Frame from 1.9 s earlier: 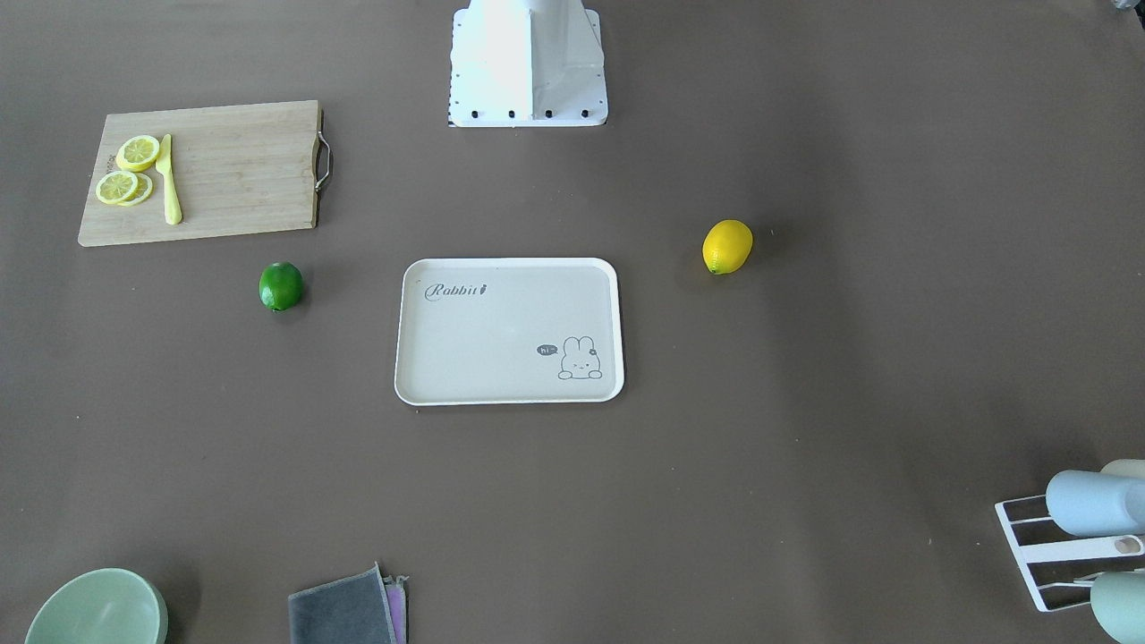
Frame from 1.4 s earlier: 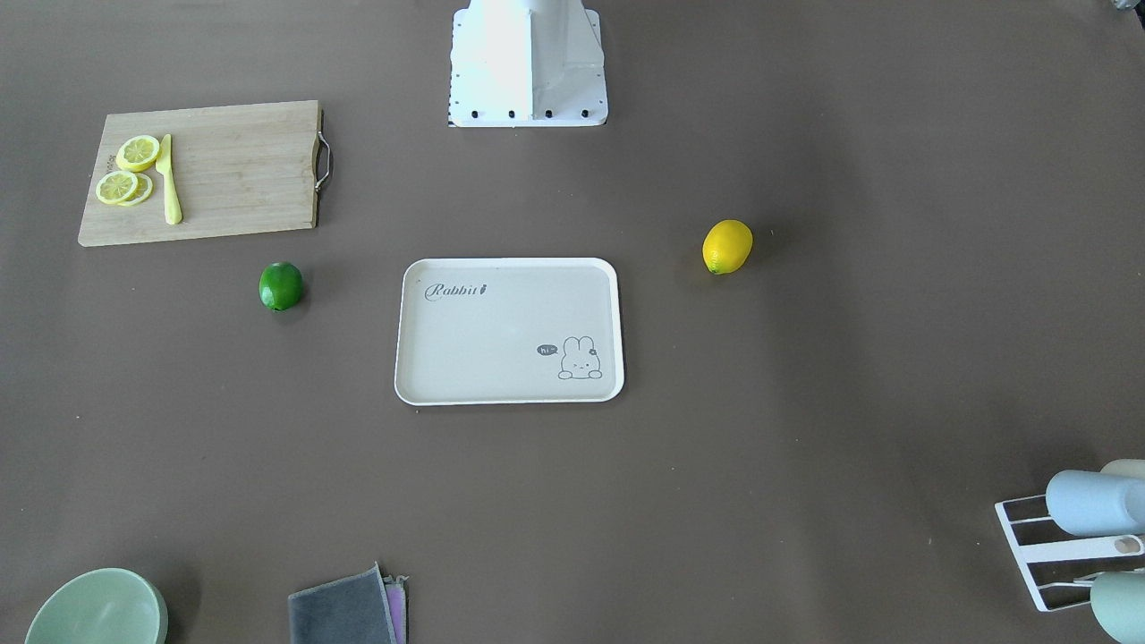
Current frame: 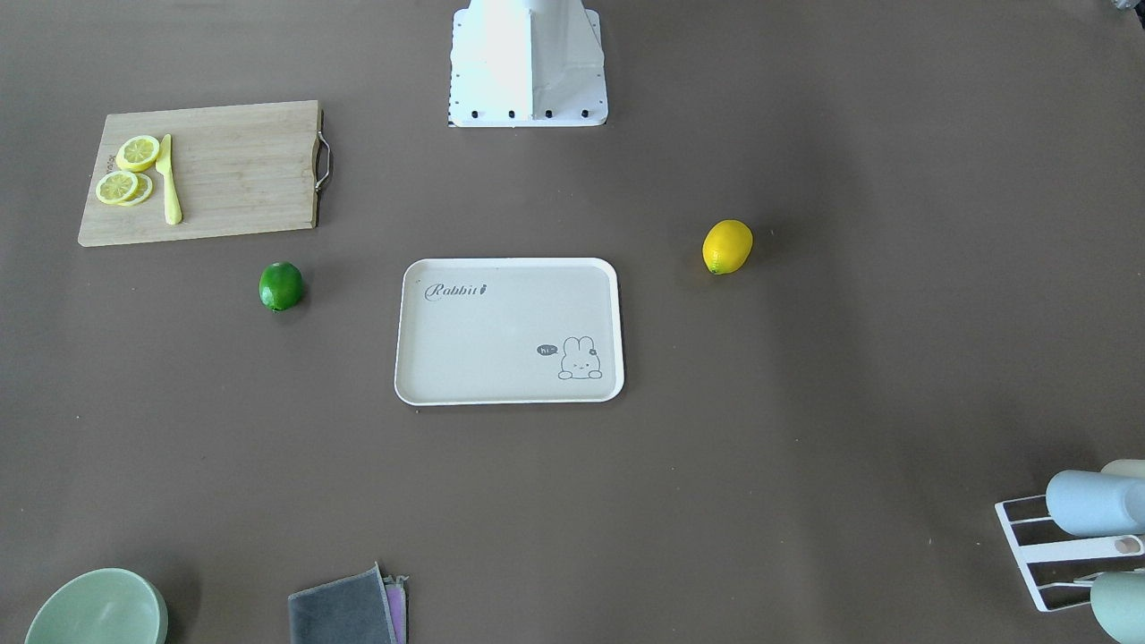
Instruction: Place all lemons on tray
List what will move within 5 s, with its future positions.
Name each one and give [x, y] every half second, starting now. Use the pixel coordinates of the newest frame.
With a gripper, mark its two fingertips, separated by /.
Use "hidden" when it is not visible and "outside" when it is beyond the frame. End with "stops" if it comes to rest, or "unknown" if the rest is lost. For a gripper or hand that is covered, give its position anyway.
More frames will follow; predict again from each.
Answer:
robot's left gripper: outside outside outside outside outside/[1115, 261] [1097, 280]/[1042, 279] [1050, 290]/[996, 290] [984, 303]/[931, 301] [937, 310]/[887, 307] [845, 316]/[796, 315] [797, 302]/[742, 289]
robot's right gripper: outside outside outside [101, 327]/[25, 348] [235, 326]/[168, 338] [305, 306]/[242, 314] [318, 292]/[257, 297] [322, 287]/[264, 292] [313, 291]/[276, 294] [310, 288]/[272, 292] [333, 289]/[293, 293]

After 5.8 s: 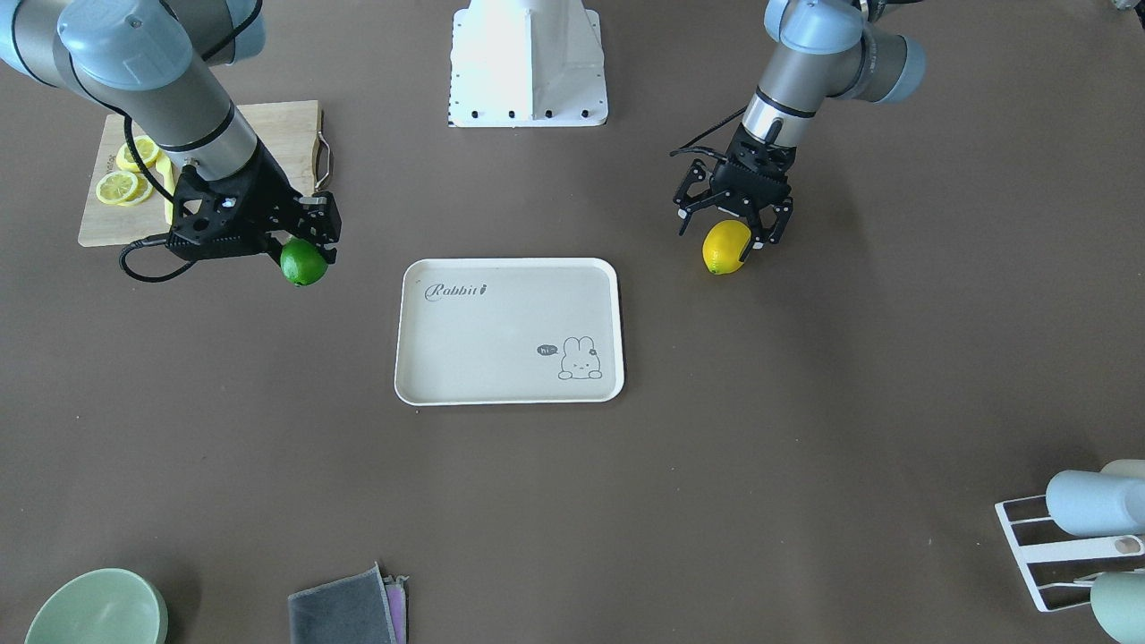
green lime: [304, 261] [309, 255] [315, 249] [344, 257] [373, 265] [395, 274] [403, 284] [411, 296] [423, 313] [435, 331] [438, 336]
yellow lemon: [726, 247] [725, 245] [725, 243] [726, 244] [727, 245] [723, 242] [707, 231] [687, 224] [640, 242] [593, 259] [578, 280]
robot's left gripper: [742, 259]/[686, 236] [723, 261]/[671, 234] [737, 268]/[684, 239] [755, 271]/[702, 244] [759, 272]/[705, 247] [757, 268]/[705, 245] [740, 258]/[703, 241] [703, 244]/[663, 226] [646, 249]/[602, 233] [610, 271]/[565, 258] [597, 302]/[552, 293]
robot's right gripper: [335, 262]/[293, 266] [333, 255]/[291, 258] [347, 250]/[306, 254] [367, 244]/[326, 249] [400, 254]/[359, 259] [427, 279]/[387, 283] [430, 288]/[391, 291] [441, 299]/[402, 303] [461, 333]/[423, 337] [475, 337]/[419, 344] [460, 311]/[393, 321]

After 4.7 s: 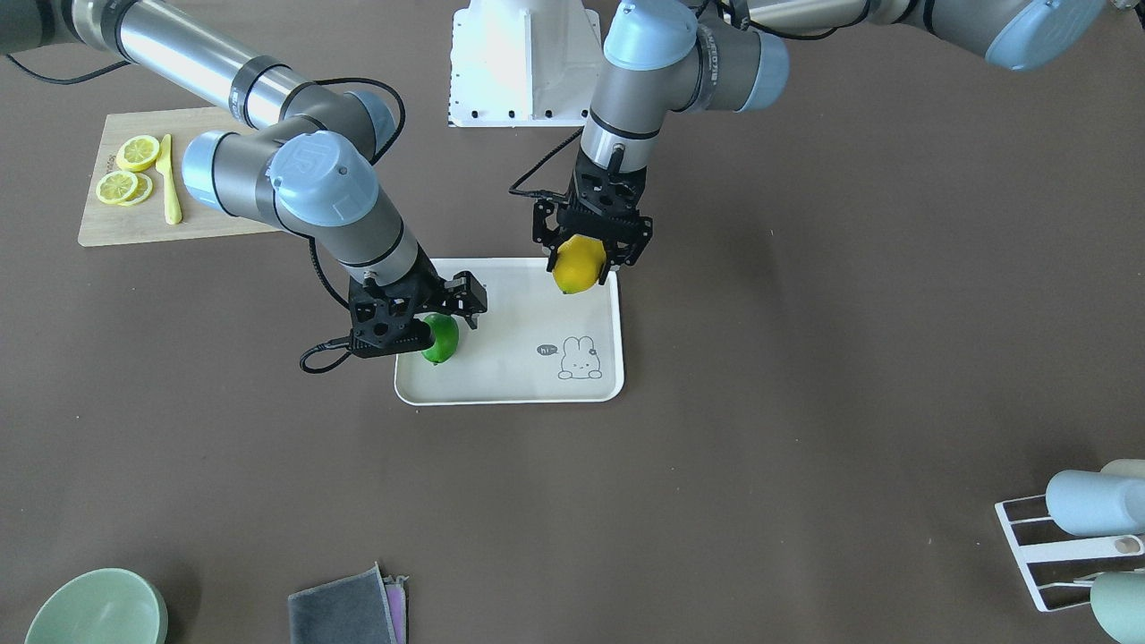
yellow lemon: [578, 265] [578, 287] [578, 309] [578, 315] stops
robot's left gripper: [602, 280]/[557, 269] [598, 313]/[553, 304] [602, 325]/[557, 317] [609, 326]/[546, 315] [720, 352]/[649, 341] [1003, 361]/[920, 345] outside/[1113, 288] outside outside stops
robot's right gripper: [477, 330]/[413, 339] [440, 302]/[372, 312] [376, 292]/[307, 303] [290, 278]/[219, 291] [173, 272]/[97, 279] [33, 273]/outside outside outside outside outside outside

